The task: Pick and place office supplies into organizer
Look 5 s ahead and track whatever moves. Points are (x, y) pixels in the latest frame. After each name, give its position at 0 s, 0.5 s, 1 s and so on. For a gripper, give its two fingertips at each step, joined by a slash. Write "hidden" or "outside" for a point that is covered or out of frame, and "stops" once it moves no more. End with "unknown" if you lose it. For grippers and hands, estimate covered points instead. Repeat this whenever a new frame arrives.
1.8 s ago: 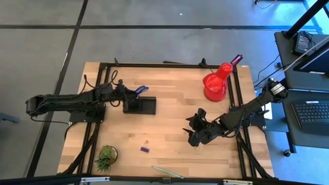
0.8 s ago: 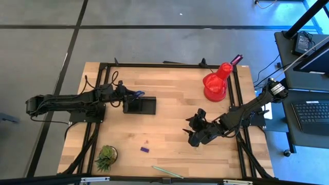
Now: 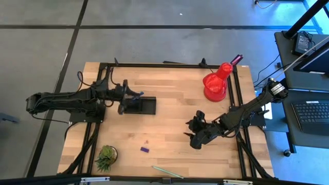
robot's left gripper: (140, 96)/(140, 101) (141, 119)/(138, 125) (147, 127)/(144, 133) stops
robot's right gripper: (184, 134)/(186, 125) (180, 141)/(180, 131) (177, 156)/(176, 145) (181, 169)/(183, 158) (181, 180)/(184, 170) (182, 182)/(185, 172) (180, 181)/(182, 171) (181, 182)/(183, 172) (181, 182)/(184, 172) (184, 178)/(187, 171) (184, 176)/(186, 169)

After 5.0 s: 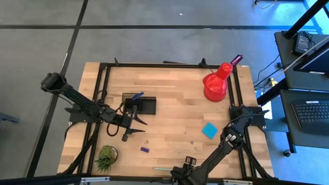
robot's left gripper: (148, 125)/(146, 131) (148, 125)/(146, 131) (148, 125)/(146, 131) (148, 125)/(146, 131) (148, 125)/(146, 131) (148, 125)/(146, 131) (148, 125)/(146, 132) (147, 126)/(145, 132) (147, 126)/(145, 132) (146, 130)/(144, 136) (143, 137)/(139, 142)
robot's right gripper: (184, 176)/(186, 169) (183, 175)/(184, 168) (182, 173)/(183, 167) (182, 173)/(183, 168) (182, 171)/(183, 168) (184, 173)/(184, 171) (184, 174)/(185, 169) (184, 174)/(184, 170) (184, 173)/(184, 172) (185, 172)/(185, 171) (182, 164)/(182, 164)

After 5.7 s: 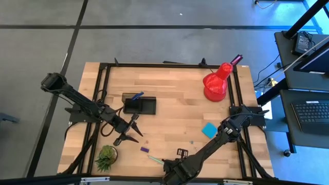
robot's left gripper: (143, 137)/(139, 142) (146, 147)/(143, 152) (152, 158)/(150, 161) (152, 159)/(152, 160) (152, 158)/(150, 161) (153, 156)/(151, 159) stops

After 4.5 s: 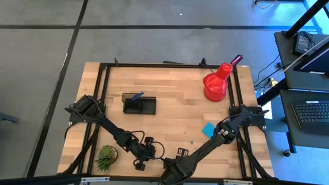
robot's left gripper: (154, 157)/(153, 157) (154, 157)/(154, 157) (154, 157)/(154, 157) (154, 157)/(153, 161) (156, 155)/(153, 160) (157, 150)/(155, 155) (157, 149)/(154, 153) (155, 153)/(154, 154) (154, 155)/(153, 155) (152, 156)/(152, 156) (152, 153)/(152, 153)
robot's right gripper: (178, 170)/(179, 164) (177, 171)/(179, 165) (178, 168)/(178, 167) (179, 167)/(179, 167) (181, 164)/(181, 163) (179, 162)/(179, 162) (175, 162)/(175, 161) (174, 162)/(174, 162) (173, 166)/(174, 163) (175, 160)/(175, 155) (177, 155)/(177, 150)

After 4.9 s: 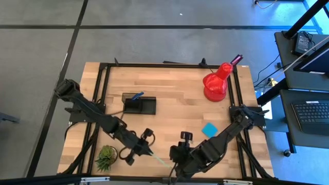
mint green pen: (159, 160) (159, 140) (160, 126) (158, 116) (153, 106) (145, 103) stops
robot's left gripper: (152, 155)/(152, 155) (153, 135)/(153, 136) (153, 121)/(153, 122) (154, 115)/(153, 115) (151, 105)/(151, 106) (146, 105)/(146, 105) stops
robot's right gripper: (175, 156)/(176, 151) (183, 142)/(183, 136) (184, 130)/(184, 124) (186, 129)/(185, 124) (188, 132)/(186, 127) (186, 131)/(184, 126) (169, 120)/(169, 114) (160, 105)/(161, 100) (149, 101)/(149, 95) (150, 103)/(150, 99) (149, 103)/(149, 101)

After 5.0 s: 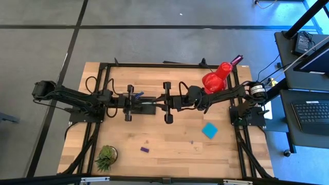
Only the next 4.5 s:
mint green pen: (147, 103) (147, 101) (145, 92) (142, 93) (136, 96) (131, 99) (132, 98) stops
robot's left gripper: (146, 103)/(146, 104) (146, 100)/(146, 106) (140, 93)/(140, 99) (133, 84)/(135, 90) stops
robot's right gripper: (149, 103)/(149, 101) (149, 100)/(149, 99) (149, 92)/(149, 91) (147, 88)/(147, 87) (139, 91)/(139, 90) (134, 93)/(134, 92) stops

